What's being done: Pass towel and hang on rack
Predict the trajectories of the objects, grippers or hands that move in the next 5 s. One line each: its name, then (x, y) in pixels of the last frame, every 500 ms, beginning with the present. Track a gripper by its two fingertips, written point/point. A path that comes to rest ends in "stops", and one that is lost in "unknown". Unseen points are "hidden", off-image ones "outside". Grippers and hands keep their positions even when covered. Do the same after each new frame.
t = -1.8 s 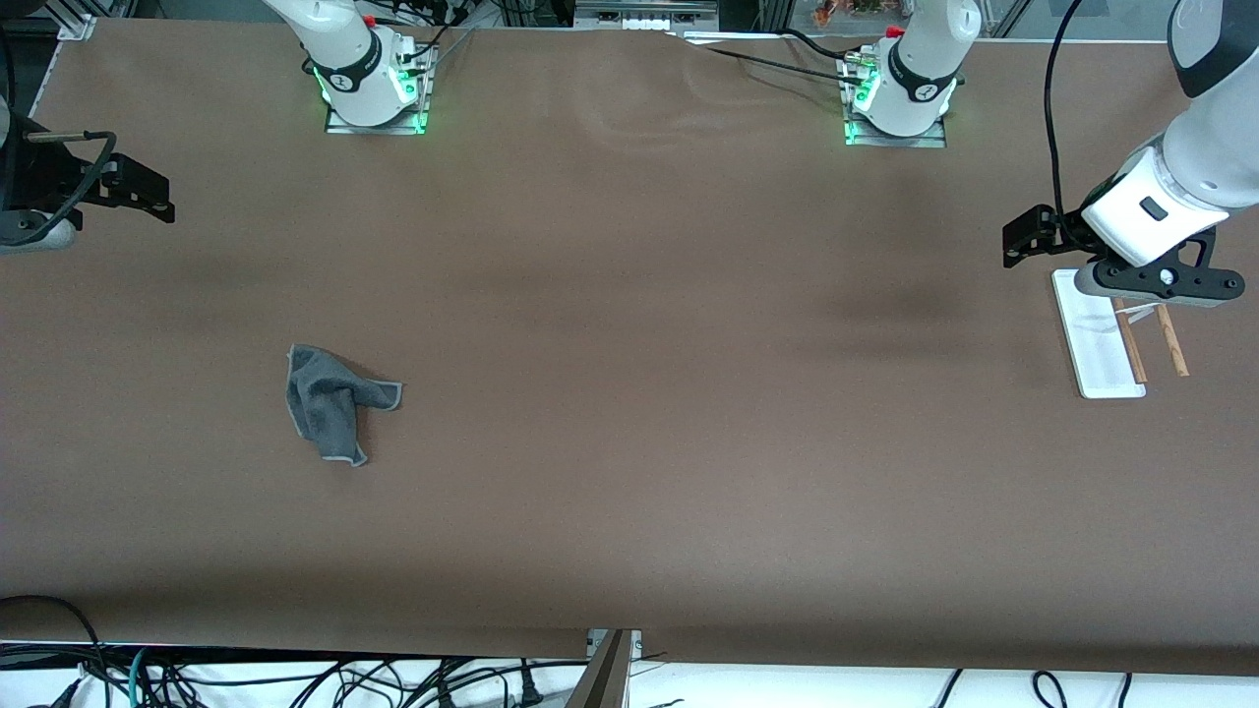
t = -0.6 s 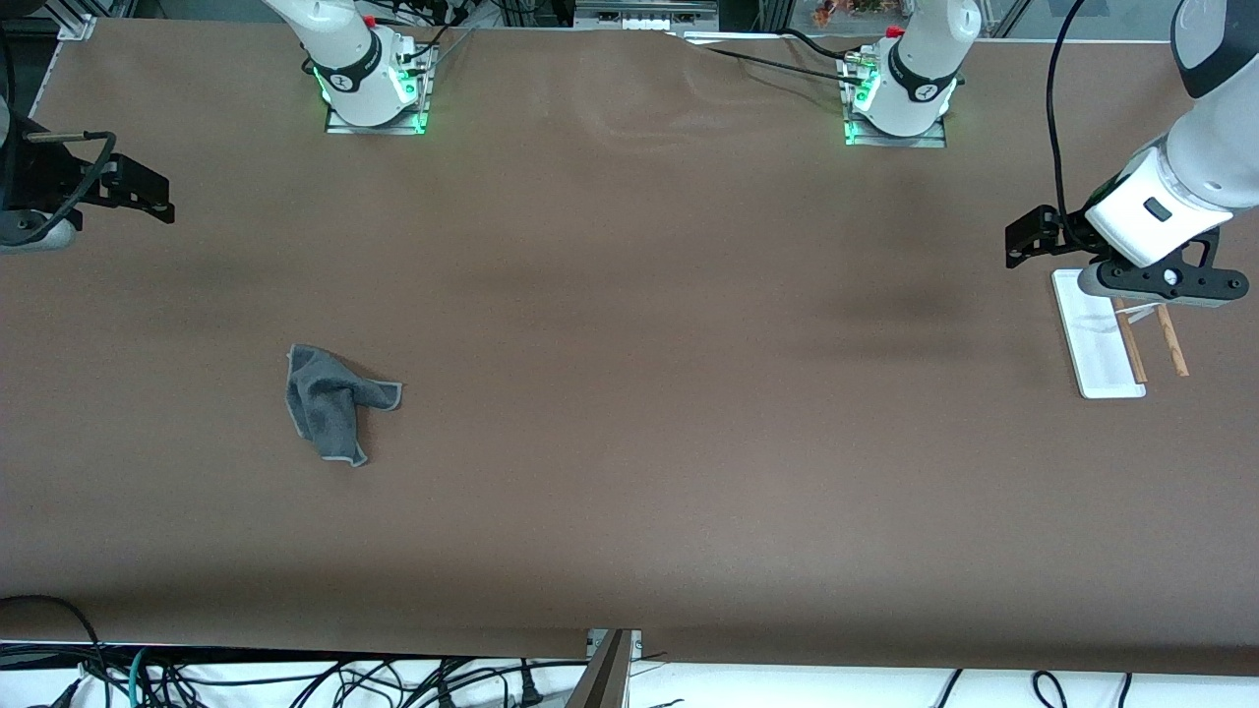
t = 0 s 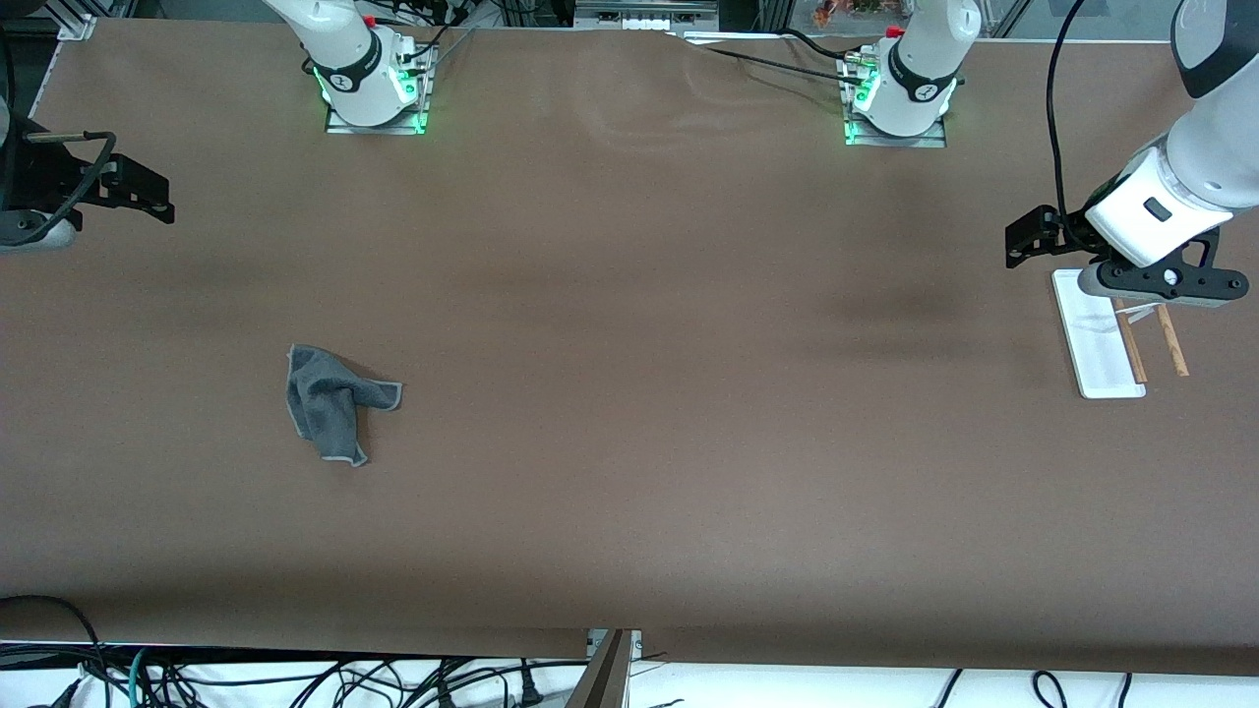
robot's right gripper: (83, 223)/(167, 216) (84, 225)/(168, 218) (97, 269)/(179, 261) (155, 347)/(227, 339) (236, 414)/(299, 403) (276, 452)/(335, 441) (305, 479)/(360, 467) (322, 484)/(376, 472) (333, 475)/(386, 461) (337, 456)/(388, 443) (330, 446)/(377, 435)

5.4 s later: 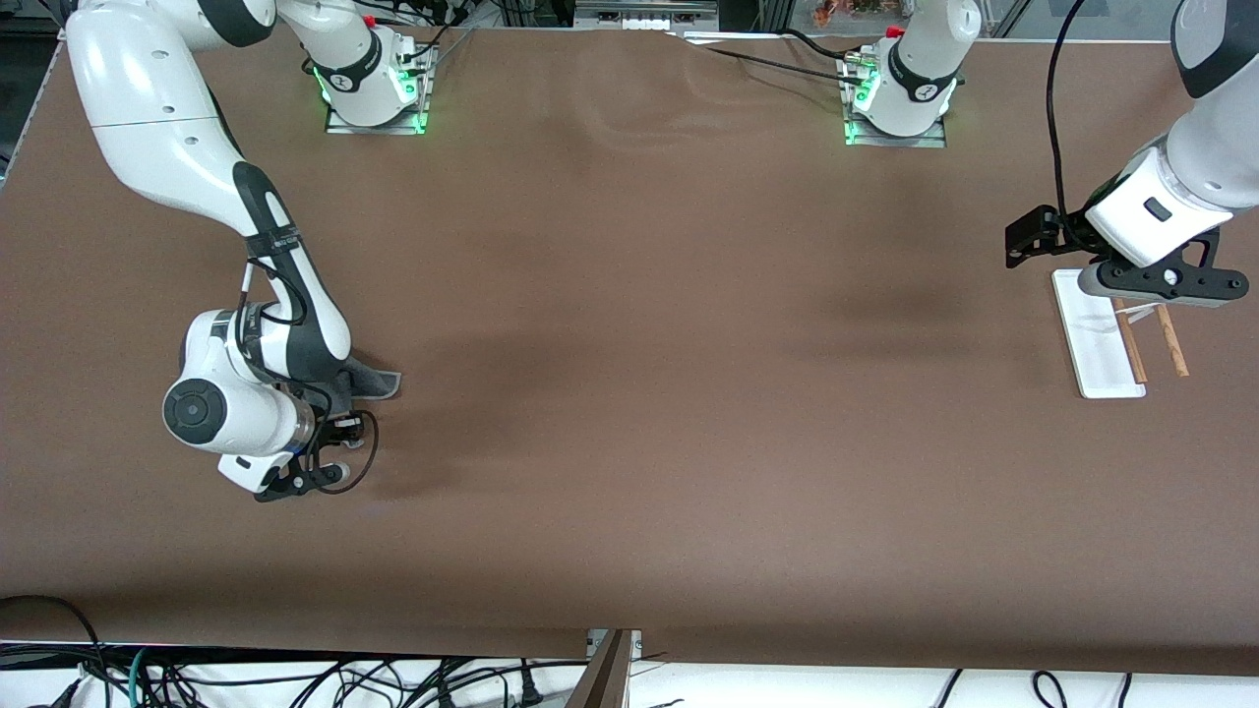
gray and pink towel: (338, 393) (338, 390) (338, 401) (342, 410) (359, 412) (456, 385) (560, 337) (639, 311) (664, 314) stops
robot's left gripper: (1012, 260)/(1088, 267) (1011, 259)/(1087, 267) (1011, 259)/(1087, 267) (1011, 259)/(1087, 267) (1006, 262)/(1080, 270) (955, 292)/(1020, 302) (871, 298)/(923, 324) (838, 295)/(871, 342) (763, 276)/(792, 326) (702, 259)/(732, 309) (698, 265)/(716, 294)
robot's right gripper: (334, 440)/(353, 435) (345, 430)/(346, 429) (323, 447)/(324, 447) (311, 434)/(312, 434) (332, 416)/(333, 416) (434, 375)/(436, 375) (563, 323)/(564, 322) (652, 292)/(653, 292) (678, 292)/(679, 292) stops

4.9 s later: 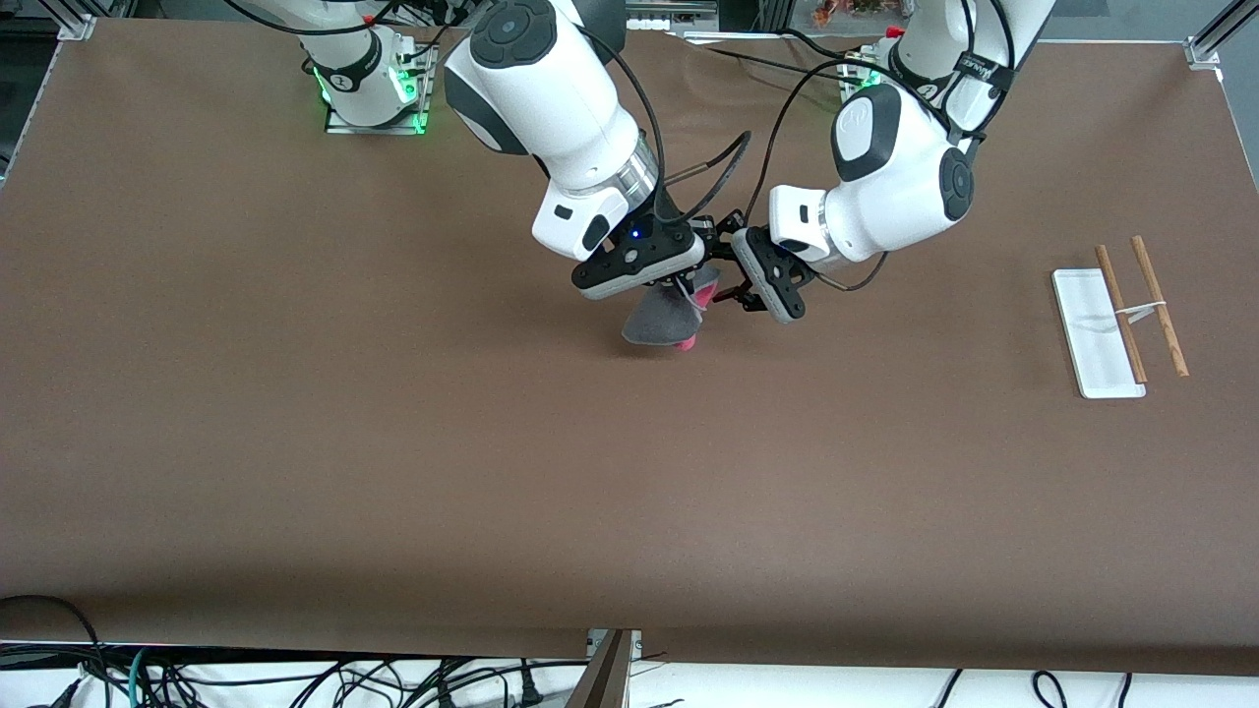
gray and pink towel: (671, 313) (693, 319) (716, 325) (743, 332) (798, 346) (1000, 335) (1112, 308) (1146, 295) (1143, 305) (1127, 311) (1119, 313)
robot's left gripper: (697, 262)/(719, 296) (708, 282)/(709, 283) (710, 284)/(711, 285) (721, 291)/(722, 292) (826, 309)/(827, 310) (1042, 290)/(1042, 291) (1178, 250)/(1179, 251) (1245, 254)/(1246, 255) (1242, 287)/(1243, 288) (1225, 294)/(1252, 311) (1256, 283)/outside
robot's right gripper: (686, 290)/(688, 290) (687, 290)/(688, 290) (686, 291)/(688, 290) (659, 300)/(708, 283) (633, 313)/(702, 290) (551, 372)/(619, 343) (386, 412)/(456, 385) (208, 409)/(287, 392) (107, 331)/(195, 322) (85, 246)/(173, 244) (76, 242)/(157, 236)

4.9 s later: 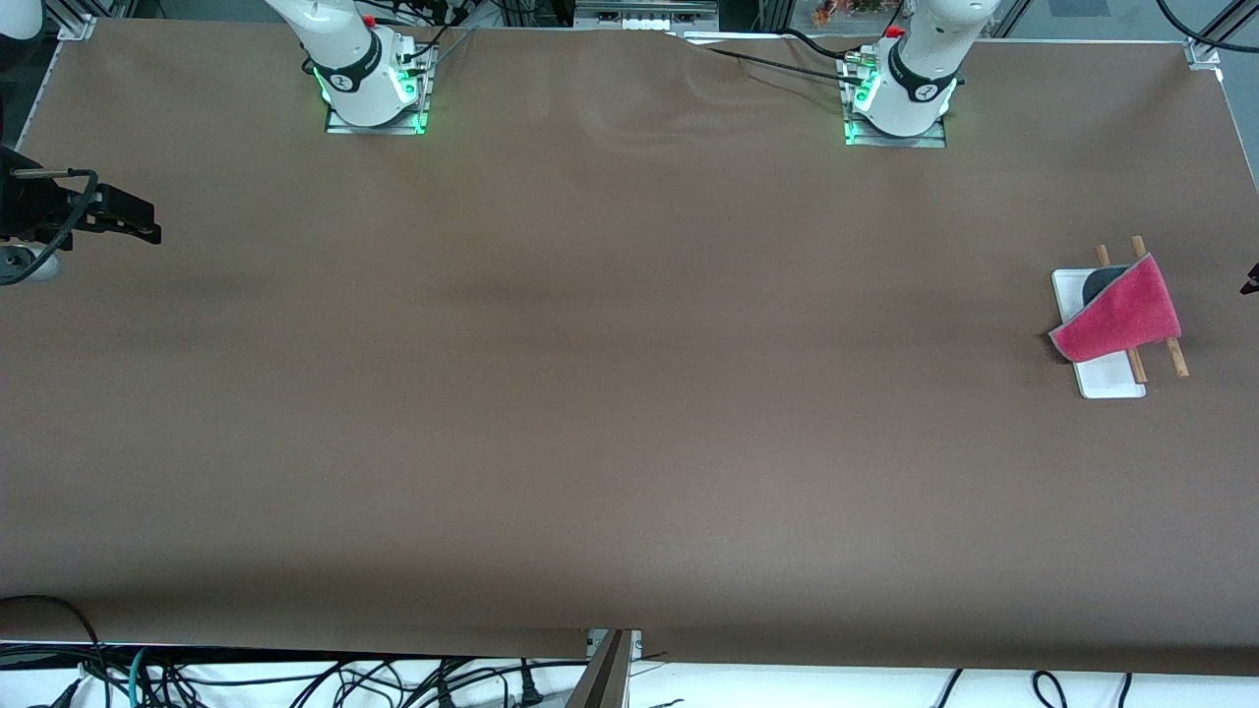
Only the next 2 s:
robot's left gripper: (1248, 289)/outside (1232, 274)/outside (1137, 290)/(1214, 319) (1076, 300)/(1151, 322) (1062, 300)/(1140, 310)

